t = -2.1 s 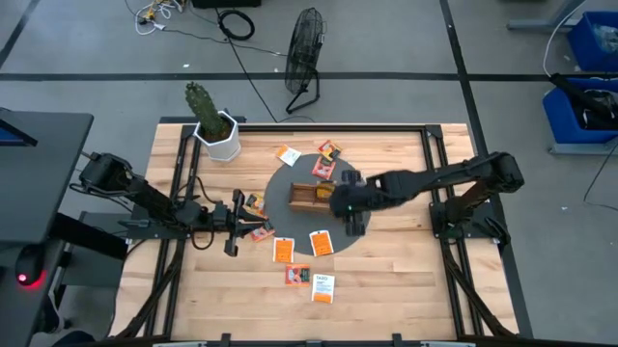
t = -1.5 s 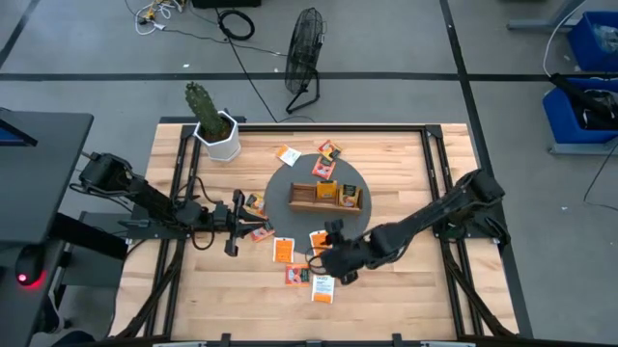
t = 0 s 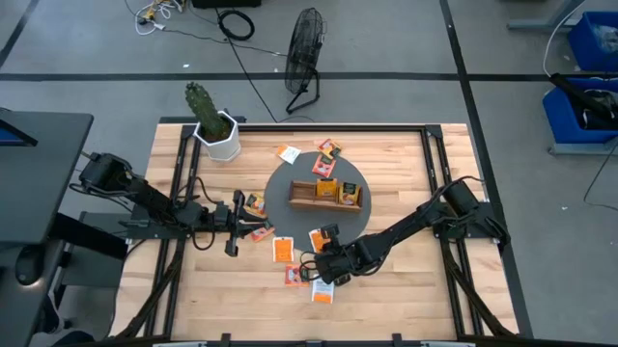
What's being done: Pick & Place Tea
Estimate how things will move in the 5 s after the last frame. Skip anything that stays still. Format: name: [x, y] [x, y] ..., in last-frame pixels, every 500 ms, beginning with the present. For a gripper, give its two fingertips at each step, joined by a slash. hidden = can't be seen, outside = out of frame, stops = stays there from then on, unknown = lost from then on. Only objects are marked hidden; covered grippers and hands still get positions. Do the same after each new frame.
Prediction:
orange and white tea packet: [321, 240] [317, 248] [306, 256] [293, 258] [283, 259] [280, 255] [278, 248] [287, 234] [296, 221] [302, 218] [301, 219]
robot's left gripper: [266, 221]/[266, 225] [266, 221]/[266, 225] [266, 223]/[266, 227] [268, 231]/[267, 237] [281, 235]/[276, 252] [279, 236]/[276, 247] [278, 241]/[278, 242] [287, 231]/[287, 232] [288, 220]/[288, 220] stops
robot's right gripper: [321, 251]/[321, 249] [318, 256]/[318, 256] [309, 268]/[309, 268] [305, 280]/[305, 280] [297, 269]/[297, 269] [294, 264]/[294, 264] [291, 255]/[291, 255] [309, 238]/[309, 231] [315, 228]/[315, 215] [310, 223]/[310, 211] [301, 222]/[302, 210]

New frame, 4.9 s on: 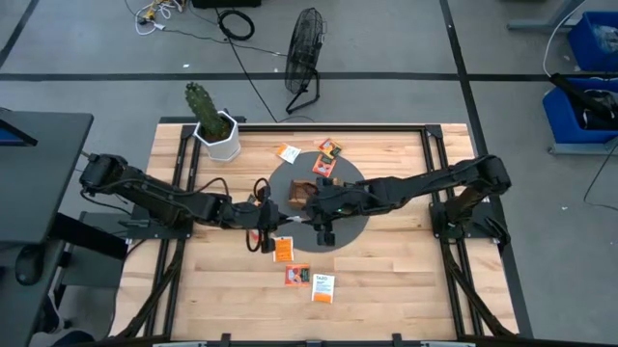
orange and white tea packet: [301, 219] [300, 220] [300, 220] [299, 221] [297, 219] [285, 217] [278, 215] [284, 207] [286, 197] [294, 185] [300, 178]
robot's left gripper: [292, 219]/[292, 219] [290, 220]/[290, 220] [288, 220]/[288, 220] [288, 220]/[288, 221] [289, 220]/[289, 222] [279, 211]/[280, 216] [274, 210]/[275, 216] [276, 209]/[276, 210] [281, 196]/[281, 196] [285, 186]/[285, 186] [295, 178]/[295, 178]
robot's right gripper: [302, 222]/[302, 211] [301, 219]/[301, 215] [301, 224]/[300, 216] [295, 223]/[295, 215] [298, 218]/[298, 217] [297, 218]/[297, 217] [285, 216]/[285, 216] [291, 215]/[291, 213] [306, 243]/[305, 240] [320, 254]/[320, 251] [322, 254]/[322, 251]

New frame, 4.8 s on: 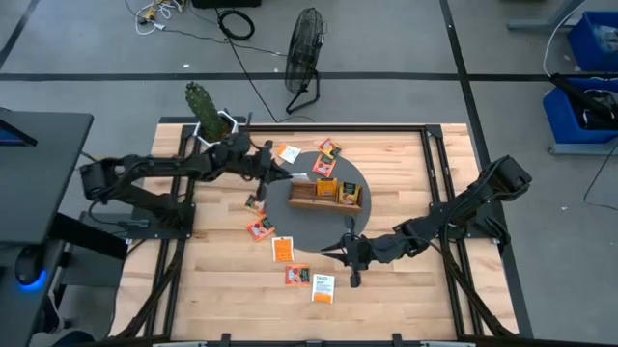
robot's left gripper: [293, 177]/[293, 177] [297, 176]/[297, 176] [301, 174]/[301, 174] [298, 179]/[298, 179] [298, 179]/[298, 179] [297, 173]/[299, 181] [301, 178]/[301, 188] [306, 200]/[306, 211] [303, 219]/[302, 231] [301, 225]/[299, 237] [300, 225]/[299, 237]
robot's right gripper: [321, 254]/[321, 251] [323, 253]/[323, 250] [323, 253]/[323, 250] [324, 253]/[324, 250] [324, 253]/[324, 250] [325, 254]/[325, 251] [335, 277]/[335, 275] [340, 282]/[345, 275] [335, 288]/[342, 283] [329, 283]/[336, 279] [326, 282]/[331, 279]

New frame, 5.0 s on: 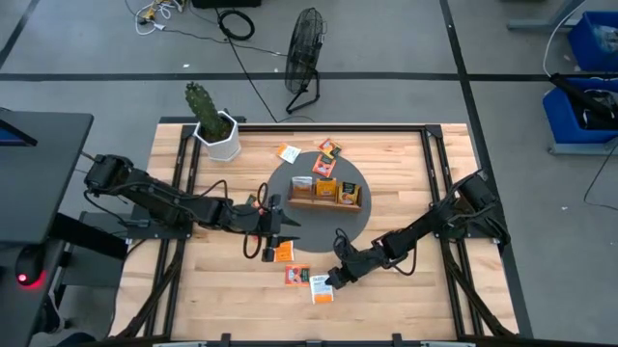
white Tazo tea packet: [322, 289] [319, 285] [314, 280] [317, 261] [320, 252] [319, 253] [318, 255] [316, 257] [313, 261] [311, 264] [310, 267]
robot's right gripper: [326, 282]/[331, 279] [326, 275]/[326, 275] [321, 271]/[321, 271] [322, 258]/[322, 258] [328, 256]/[328, 255] [326, 256]/[334, 248] [324, 248]/[333, 240] [326, 254]/[331, 250] [319, 257]/[326, 251] [319, 256]/[321, 255] [319, 253]/[319, 253]

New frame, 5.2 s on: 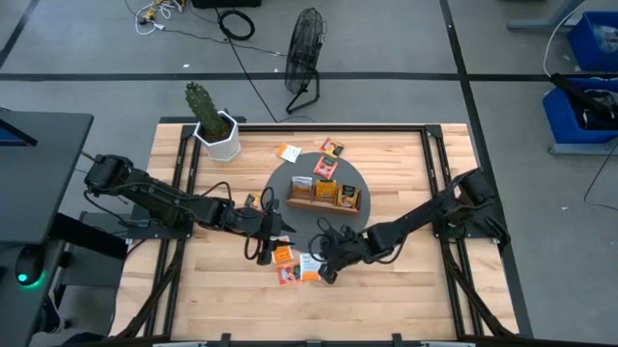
white Tazo tea packet: [310, 267] [310, 267] [310, 267] [311, 268] [310, 264] [310, 255] [312, 244] [313, 237] [312, 230] [310, 216] [299, 204]
robot's left gripper: [295, 232]/[294, 243] [295, 234]/[294, 245] [293, 235]/[292, 247] [293, 235]/[291, 246] [293, 235]/[292, 246] [300, 231]/[300, 243] [304, 225]/[305, 235] [304, 228]/[304, 237] [303, 229]/[303, 229] [302, 212]/[302, 213] [289, 198]/[289, 198]
robot's right gripper: [320, 255]/[320, 255] [318, 271]/[321, 266] [314, 291]/[313, 276] [314, 282]/[313, 270] [313, 271]/[313, 270] [313, 264]/[313, 264] [316, 251]/[316, 251] [317, 244]/[317, 244] [316, 246]/[316, 244] [332, 247]/[335, 239] [338, 263]/[341, 257]

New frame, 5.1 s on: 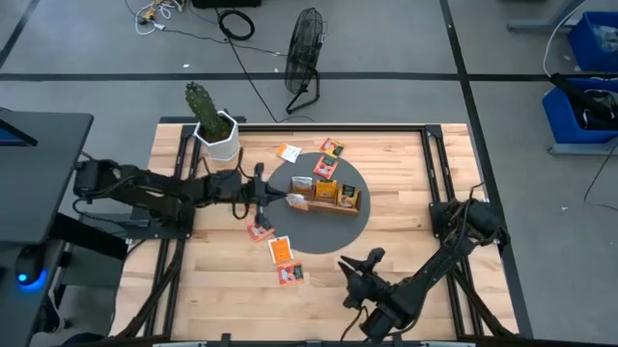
white Tazo tea packet: [296, 201] [298, 188] [296, 184] [302, 180] [303, 177] [301, 185] [302, 189] stops
robot's left gripper: [288, 194]/[288, 194] [287, 182]/[287, 182] [284, 179]/[284, 179] [292, 177]/[292, 177] [295, 173]/[295, 173] [291, 181]/[291, 181] [294, 184]/[294, 184] [294, 187]/[294, 187] [294, 182]/[294, 183] [292, 166]/[293, 175] [277, 150]/[280, 160]
robot's right gripper: [339, 261]/[341, 256] [341, 253]/[341, 253] [329, 233]/[329, 233] [321, 226]/[321, 226] [322, 208]/[322, 207] [324, 202]/[324, 201] [324, 202]/[324, 202] [324, 203]/[324, 203] stops

